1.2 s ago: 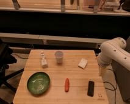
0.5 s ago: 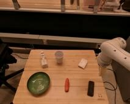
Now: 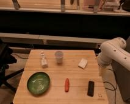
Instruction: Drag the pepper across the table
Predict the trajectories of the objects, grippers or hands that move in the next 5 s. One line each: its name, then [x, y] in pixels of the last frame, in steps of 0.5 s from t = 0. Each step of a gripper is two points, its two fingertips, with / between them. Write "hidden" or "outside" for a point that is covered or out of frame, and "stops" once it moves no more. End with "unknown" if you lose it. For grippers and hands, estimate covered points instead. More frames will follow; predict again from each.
robot's right gripper: [100, 75]/[97, 60] [100, 76]/[96, 61] [96, 78]/[90, 63] [94, 79]/[87, 65] [91, 81]/[82, 67] [87, 82]/[77, 69] [85, 83]/[74, 71] [82, 84]/[71, 73] [79, 86]/[68, 75] [77, 87]/[66, 77] [75, 89]/[64, 79]

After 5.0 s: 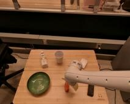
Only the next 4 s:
red pepper: [67, 85] [67, 85] [67, 85] [67, 85] [67, 85] [67, 85] [68, 84] [70, 82] [72, 80]
robot's right gripper: [75, 89]/[64, 79] [74, 91]/[63, 80] [73, 92]/[62, 82] [74, 93]/[62, 83] [74, 93]/[62, 83] [73, 93]/[63, 85] [69, 89]/[66, 86] [69, 86]/[68, 85] [72, 84]/[71, 83]

